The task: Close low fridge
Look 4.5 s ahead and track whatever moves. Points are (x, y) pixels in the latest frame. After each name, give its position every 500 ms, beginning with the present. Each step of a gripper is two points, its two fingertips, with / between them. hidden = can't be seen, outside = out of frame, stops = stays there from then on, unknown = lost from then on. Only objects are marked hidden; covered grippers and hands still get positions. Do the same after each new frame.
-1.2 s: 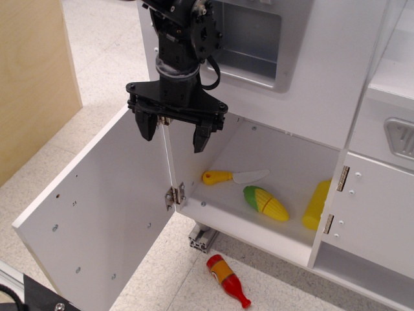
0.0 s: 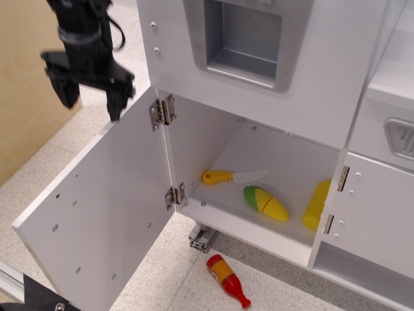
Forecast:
white lower fridge door: (105, 210) (105, 210) (141, 216) (189, 213) (217, 208) (216, 209) (216, 209) (228, 200) (238, 191) (243, 184)
black robot gripper: (69, 108)/(115, 121) (86, 135)/(131, 145) (122, 154)/(169, 162) (156, 155)/(204, 160) (170, 142)/(220, 144) (146, 150)/(195, 157) (111, 178)/(157, 189) (146, 183)/(190, 190) (169, 186)/(213, 190) (178, 186)/(220, 189)

